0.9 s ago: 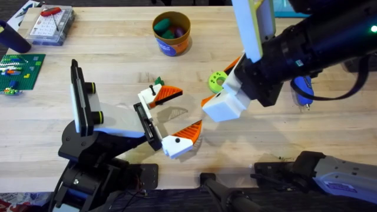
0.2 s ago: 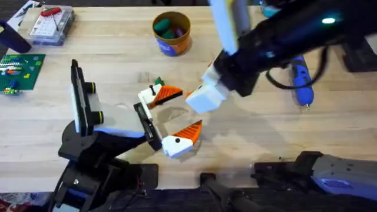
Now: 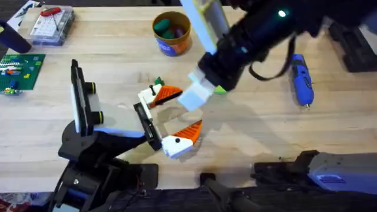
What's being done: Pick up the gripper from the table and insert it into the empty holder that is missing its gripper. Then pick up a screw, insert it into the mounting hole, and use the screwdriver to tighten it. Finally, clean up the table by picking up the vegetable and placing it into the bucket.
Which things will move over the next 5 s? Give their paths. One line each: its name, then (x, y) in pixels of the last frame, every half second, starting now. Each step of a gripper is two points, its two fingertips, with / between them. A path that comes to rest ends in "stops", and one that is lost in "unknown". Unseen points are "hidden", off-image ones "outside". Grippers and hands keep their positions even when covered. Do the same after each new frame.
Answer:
robot's right gripper: (187, 100)/(206, 74) (170, 83)/(190, 58) (161, 84)/(181, 61) (150, 95)/(167, 72) (145, 90)/(161, 70) (149, 93)/(162, 77) (149, 90)/(161, 76) (149, 90)/(159, 78) (150, 89)/(157, 81) (150, 90)/(154, 85) (152, 88)/(152, 88)

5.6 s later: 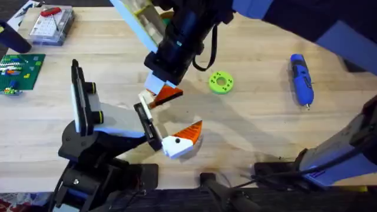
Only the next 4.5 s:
robot's right gripper: (156, 91)/(156, 91) (155, 91)/(155, 91) (156, 94)/(156, 94) (154, 95)/(154, 95) (155, 95)/(155, 95) (155, 95)/(155, 95) (150, 106)/(159, 90) (151, 109)/(167, 80) (181, 80)/(201, 55) (196, 85)/(212, 58)

